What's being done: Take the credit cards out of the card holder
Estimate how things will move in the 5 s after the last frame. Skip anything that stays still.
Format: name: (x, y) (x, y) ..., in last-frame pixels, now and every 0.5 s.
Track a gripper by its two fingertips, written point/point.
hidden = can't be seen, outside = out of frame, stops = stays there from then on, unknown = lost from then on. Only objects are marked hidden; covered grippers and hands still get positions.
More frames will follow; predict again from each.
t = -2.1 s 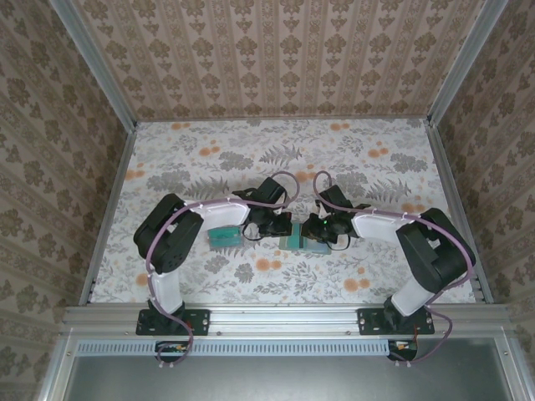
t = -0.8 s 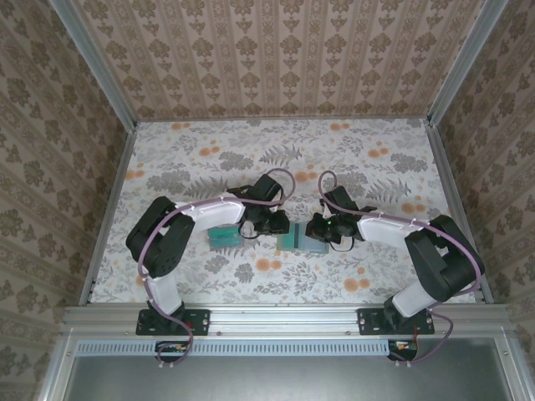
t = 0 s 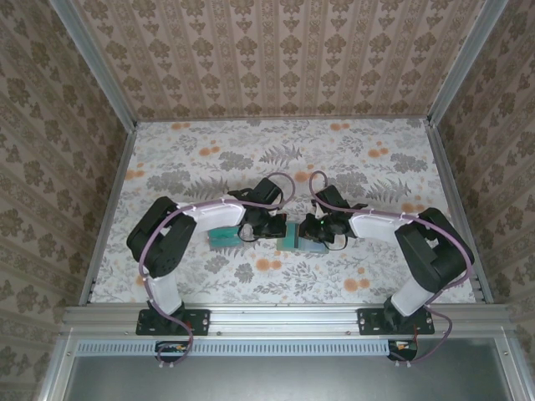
teal credit card with black stripe: (291, 236) (291, 236) (291, 236) (294, 236) (298, 235) (305, 235) (313, 232) (311, 217) (280, 204) (240, 208) (226, 223)
robot's left gripper: (282, 236)/(282, 236) (282, 237)/(282, 237) (282, 237)/(282, 237) (282, 237)/(282, 237) (282, 237)/(282, 237) (282, 237)/(282, 237) (282, 237)/(282, 237) (274, 218)/(284, 217) (220, 208)/(247, 202) (174, 232)/(202, 219) (152, 249)/(181, 233)
robot's right gripper: (300, 235)/(303, 236) (298, 236)/(301, 237) (300, 236)/(301, 236) (306, 236)/(306, 236) (302, 236)/(307, 238) (305, 235)/(306, 236) (318, 232)/(319, 232) (322, 217)/(323, 217) (293, 205)/(294, 205) (247, 206)/(247, 205) (232, 220)/(232, 219)

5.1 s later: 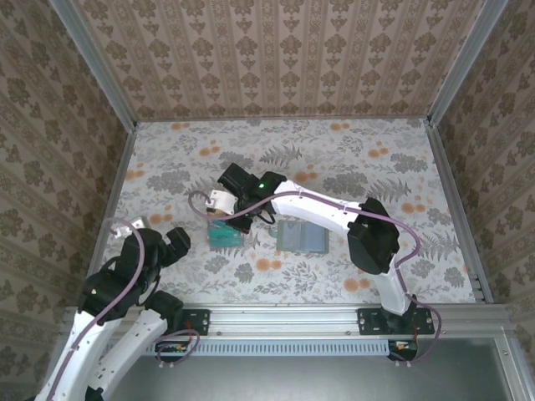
robot's left gripper: (151, 250)/(180, 234) (150, 252)/(180, 235) (151, 252)/(180, 236) (153, 249)/(182, 233) (185, 232)/(210, 220) (239, 222)/(260, 217) (272, 227)/(290, 225) (279, 232)/(293, 230) (288, 231)/(303, 232) (282, 236)/(296, 236) (281, 238)/(295, 238)
robot's right gripper: (231, 222)/(231, 221) (231, 225)/(231, 224) (231, 228)/(231, 227) (230, 228)/(233, 219) (266, 205)/(274, 198) (310, 216)/(318, 214) (322, 234)/(329, 234) (324, 241)/(332, 241) stops

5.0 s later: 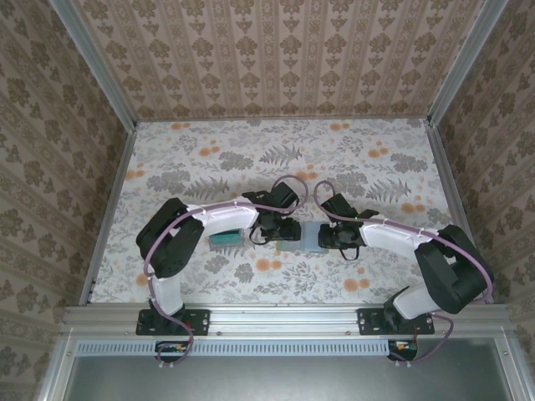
robot's left gripper: (281, 238)/(295, 238) (279, 238)/(293, 238) (278, 238)/(293, 238) (286, 238)/(300, 238) (292, 238)/(307, 238) (308, 232)/(321, 233) (295, 236)/(305, 236) (283, 233)/(283, 233) (281, 236)/(282, 236) stops
robot's right gripper: (323, 241)/(331, 241) (322, 241)/(330, 242) (322, 241)/(330, 242) (322, 241)/(330, 242) (322, 241)/(330, 242) (331, 234)/(339, 236) (327, 232)/(334, 234) (304, 231)/(308, 232) (300, 233)/(304, 234) (299, 236)/(304, 237) (298, 237)/(302, 238)

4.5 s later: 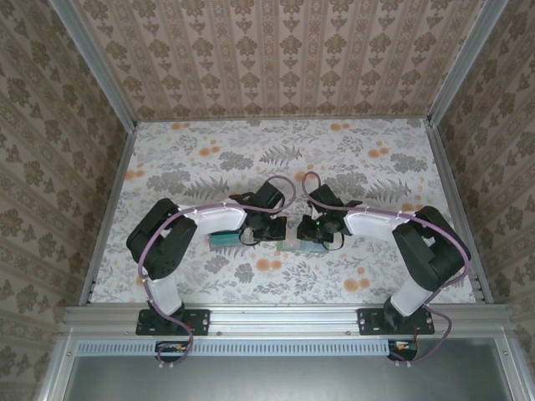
white patterned credit card: (292, 235) (292, 235) (295, 235) (298, 235) (297, 235) (296, 236) (308, 235) (316, 224) (297, 217) (261, 213) (230, 211)
robot's left gripper: (282, 238)/(282, 238) (282, 238)/(282, 238) (282, 238)/(282, 238) (282, 238)/(282, 238) (282, 238)/(282, 238) (282, 238)/(282, 238) (282, 238)/(282, 238) (278, 239)/(278, 239) (249, 207)/(262, 205) (184, 227)/(212, 213) (154, 250)/(182, 232)
robot's right gripper: (299, 236)/(304, 237) (298, 237)/(302, 238) (302, 237)/(302, 237) (305, 235)/(309, 236) (303, 236)/(307, 237) (305, 238)/(305, 238) (317, 235)/(317, 236) (324, 230)/(324, 230) (308, 211)/(309, 210) (266, 208)/(266, 207) (238, 214)/(238, 214)

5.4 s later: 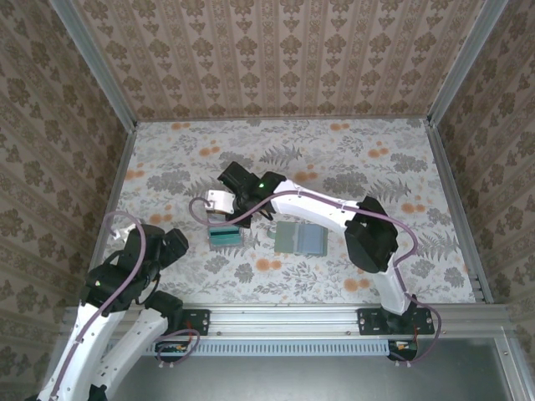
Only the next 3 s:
robot's left gripper: (148, 257)/(177, 238) (148, 258)/(177, 239) (150, 257)/(178, 238) (161, 240)/(190, 223) (165, 216)/(194, 204) (140, 212)/(169, 203) (148, 194)/(177, 189)
robot's right gripper: (230, 216)/(230, 215) (230, 217)/(230, 217) (230, 223)/(232, 213) (256, 190)/(265, 180) (332, 183)/(362, 179) (372, 195)/(403, 201) (374, 185)/(403, 191)

